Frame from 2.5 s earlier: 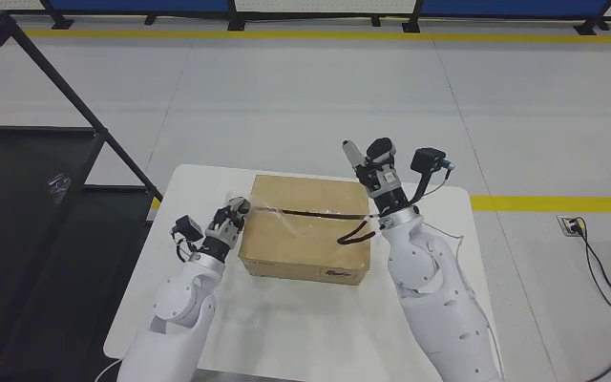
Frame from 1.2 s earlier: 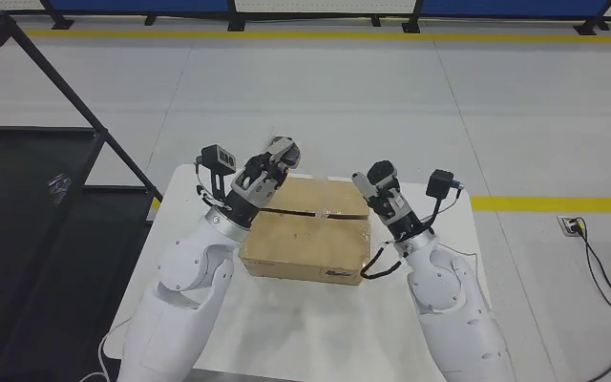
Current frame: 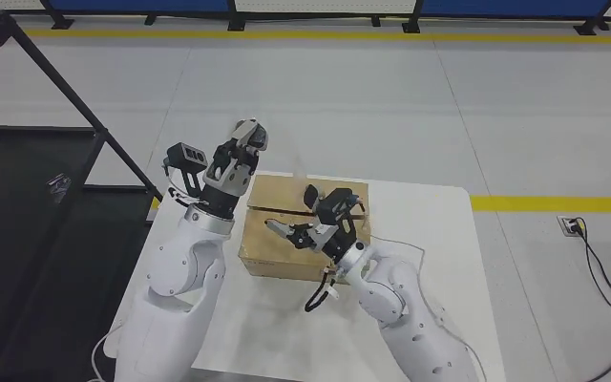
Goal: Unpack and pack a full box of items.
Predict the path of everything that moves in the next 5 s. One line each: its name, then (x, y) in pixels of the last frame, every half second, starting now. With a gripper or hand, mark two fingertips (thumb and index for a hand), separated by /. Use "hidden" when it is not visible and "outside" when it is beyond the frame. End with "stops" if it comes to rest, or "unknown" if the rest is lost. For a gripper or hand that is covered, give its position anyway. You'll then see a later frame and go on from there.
clear packing tape strip: (292, 159) (285, 164) (280, 166) (277, 167) (281, 167) (285, 170) (284, 180) (283, 189) (283, 201) (283, 208) (285, 211)
robot's left gripper: (255, 120)/(255, 120) (249, 125)/(249, 125) (236, 127)/(235, 127) (227, 129)/(226, 128) (217, 131)/(216, 131) (227, 152)/(227, 152) (234, 168)/(233, 168) (236, 183)/(236, 183) (237, 192)/(237, 192) (239, 201)/(239, 200) (245, 206)/(244, 206)
robot's right gripper: (266, 224)/(309, 188) (268, 217)/(298, 187) (272, 217)/(286, 193) (275, 229)/(275, 201) (302, 228)/(277, 201) (328, 217)/(289, 200) (345, 212)/(301, 202) (353, 207)/(310, 201) (341, 209)/(307, 211) (335, 216)/(304, 221) (338, 214)/(308, 222)

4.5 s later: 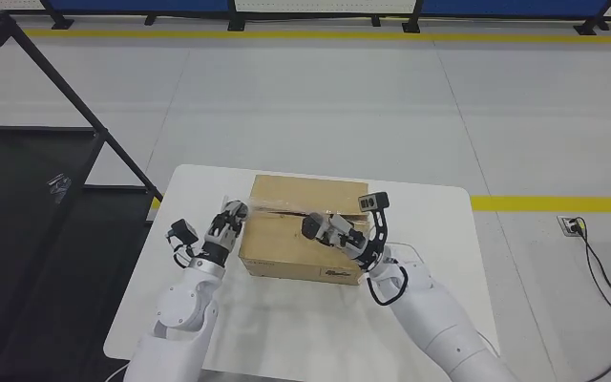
clear packing tape strip: (283, 208) (285, 211) (287, 210) (291, 210) (294, 211) (298, 212) stops
robot's left gripper: (239, 201)/(239, 200) (245, 206)/(244, 206) (246, 202)/(246, 202) (247, 203)/(247, 203) (249, 202)/(249, 202) stops
robot's right gripper: (335, 216)/(304, 221) (338, 214)/(308, 222) (340, 210)/(309, 219) (347, 205)/(315, 216) (360, 205)/(328, 212) (370, 205)/(340, 207) (374, 210)/(354, 206) (328, 226)/(336, 220) (327, 204)/(342, 208) (335, 198)/(344, 204) (336, 211)/(344, 205)

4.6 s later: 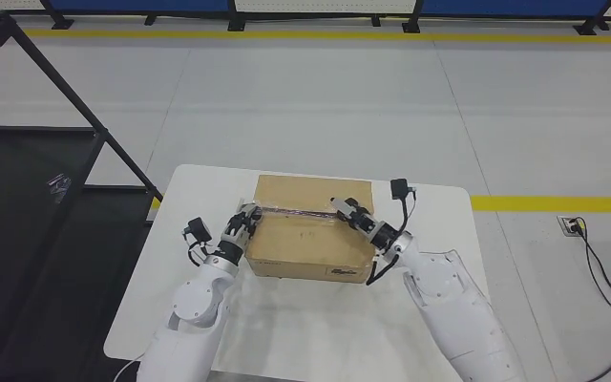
robot's left gripper: (254, 204)/(254, 204) (254, 203)/(254, 203) (254, 203)/(254, 203) (255, 204)/(255, 204) (255, 209)/(252, 202) (250, 211)/(247, 201) (247, 210)/(243, 201) (244, 210)/(240, 201) (238, 213)/(234, 203) (215, 208)/(209, 198) (249, 215)/(245, 203)
robot's right gripper: (333, 199)/(343, 205) (334, 215)/(344, 208) (332, 205)/(349, 208) (329, 201)/(346, 207) stops

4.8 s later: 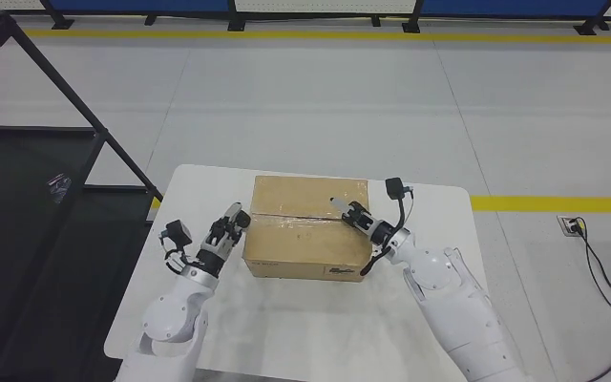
brown cardboard box: (307, 228) (307, 228) (307, 228) (308, 228) (310, 228) (310, 228) (312, 228) (314, 228) (317, 228) (320, 228) (324, 228)
clear packing tape strip: (299, 221) (299, 221) (299, 221) (300, 221) (302, 221) (302, 221) (304, 221) (307, 222) (310, 222) (313, 222) (316, 222)
robot's left gripper: (242, 213)/(237, 202) (247, 217)/(243, 205) (237, 218)/(233, 206) (237, 220)/(232, 208) (239, 215)/(233, 203) (241, 209)/(235, 198) (246, 215)/(241, 204) (248, 215)/(243, 204) (250, 215)/(245, 203) (253, 214)/(248, 203) (255, 215)/(251, 204)
robot's right gripper: (332, 199)/(349, 210) (329, 199)/(345, 208) (301, 204)/(319, 212) (285, 199)/(302, 211) (276, 201)/(291, 213) (275, 202)/(290, 214) (282, 203)/(296, 215) (312, 199)/(323, 213) (351, 197)/(355, 213) (394, 194)/(388, 214) (356, 191)/(356, 208)

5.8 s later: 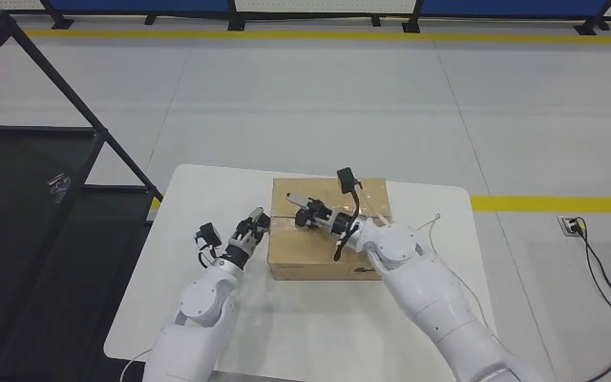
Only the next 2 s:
robot's left gripper: (265, 217)/(260, 206) (263, 216)/(259, 205) (254, 212)/(249, 201) (251, 210)/(245, 199) (246, 208)/(240, 196)
robot's right gripper: (290, 194)/(300, 215) (267, 197)/(279, 216) (302, 196)/(309, 214) (342, 191)/(348, 210) (392, 196)/(397, 220)

